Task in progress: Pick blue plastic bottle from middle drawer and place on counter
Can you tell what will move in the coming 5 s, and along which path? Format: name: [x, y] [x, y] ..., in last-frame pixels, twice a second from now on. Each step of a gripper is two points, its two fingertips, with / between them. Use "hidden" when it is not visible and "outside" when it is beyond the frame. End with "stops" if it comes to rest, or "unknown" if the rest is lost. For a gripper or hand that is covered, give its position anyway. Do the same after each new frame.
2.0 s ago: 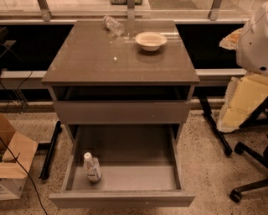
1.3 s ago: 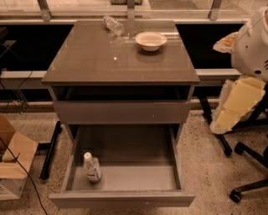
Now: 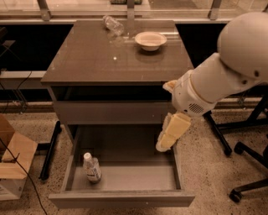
robot gripper: [163, 86]/[159, 149] [161, 90]/[156, 151] [150, 100]/[142, 155] [135, 109]/[126, 161] [123, 118]/[115, 167] [116, 125]/[107, 171] [114, 127]/[106, 172] [106, 133]/[96, 177] [98, 137]/[89, 178] [91, 142]/[83, 178] [89, 148]/[80, 174]

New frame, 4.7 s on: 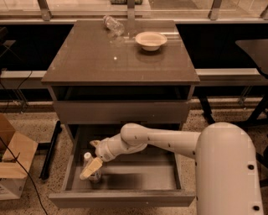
plastic bottle with white cap and label: [93, 168] [92, 167] [94, 164] [100, 154] [109, 132] [117, 111] [122, 95] [121, 77] [114, 48] [104, 33] [103, 35]
robot gripper: [90, 143]/[82, 178] [88, 150]/[80, 172] [90, 151]/[81, 167] [95, 141]/[87, 157] [102, 121]/[95, 138] [109, 100]/[104, 119] [113, 84]/[108, 104] [112, 65]/[107, 87] [104, 37]/[102, 60] [94, 21]/[94, 46] [93, 23]/[94, 46]

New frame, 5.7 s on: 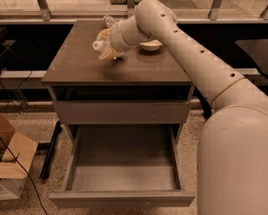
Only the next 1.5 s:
robot gripper: [97, 38]/[99, 58] [100, 44]/[103, 62] [102, 39]/[105, 66] [102, 33]/[106, 69]

